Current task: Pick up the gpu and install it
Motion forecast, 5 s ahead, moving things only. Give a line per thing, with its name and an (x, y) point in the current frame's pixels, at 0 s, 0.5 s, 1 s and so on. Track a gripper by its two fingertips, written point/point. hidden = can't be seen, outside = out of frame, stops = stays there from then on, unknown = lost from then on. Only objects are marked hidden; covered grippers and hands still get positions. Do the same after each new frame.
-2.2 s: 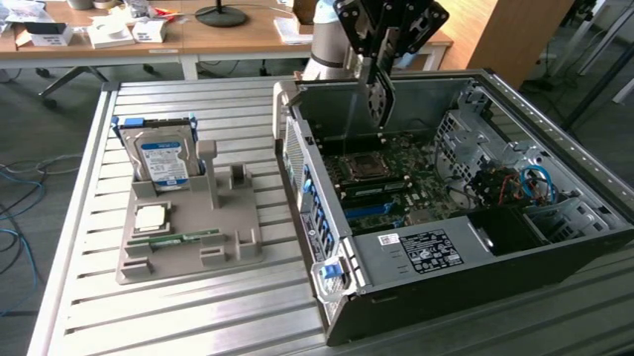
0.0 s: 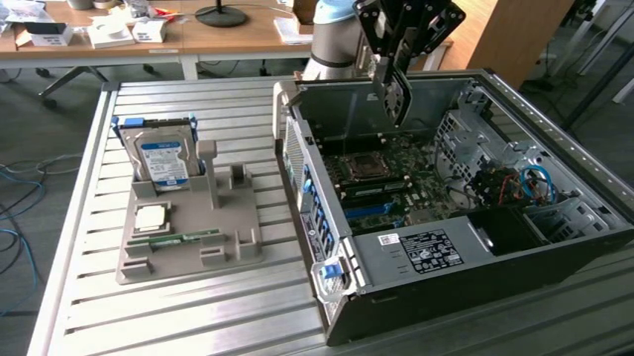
graphics card with black fan: (389, 87) (391, 87) (392, 87) (394, 87) (397, 86) (399, 85) (402, 84) (404, 84) (406, 84) stops
gripper: (395, 78)/(383, 78) (395, 78)/(384, 78) (397, 78)/(385, 78) (401, 78)/(389, 78) (405, 77)/(394, 78) (409, 77)/(398, 77) (409, 77)/(398, 77) (410, 77)/(398, 77) (413, 77)/(402, 77) stops

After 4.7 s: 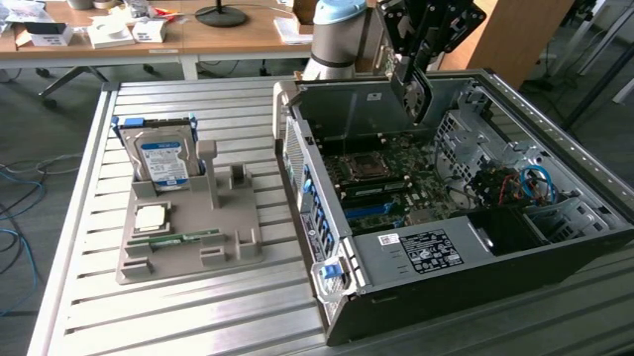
graphics card with black fan: (408, 84) (410, 84) (412, 84) (415, 84) (417, 84) (417, 84) (417, 84) (418, 84) (424, 83) (432, 82) (436, 82)
gripper: (414, 77)/(403, 77) (416, 77)/(405, 77) (418, 76)/(407, 77) (421, 76)/(410, 77) (424, 76)/(413, 76) (424, 76)/(413, 76) (424, 76)/(413, 76) (424, 76)/(414, 76) (431, 76)/(420, 76) (440, 75)/(430, 75) (450, 75)/(439, 75)

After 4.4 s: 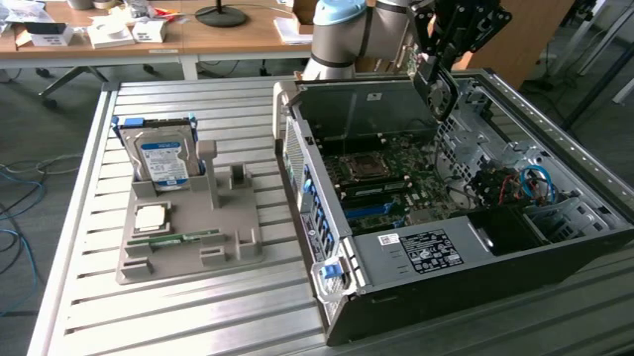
graphics card with black fan: (431, 82) (436, 82) (440, 81) (443, 82) (442, 85) (440, 89) (439, 92) (437, 95) stops
gripper: (439, 75)/(428, 76) (448, 75)/(438, 75) (453, 74)/(442, 75) (452, 76)/(441, 77) (450, 81)/(440, 81) (447, 86)/(437, 87) (445, 92)/(435, 92) (445, 92)/(435, 92) (447, 92)/(437, 92) (446, 95)/(436, 96) (449, 98)/(440, 99)

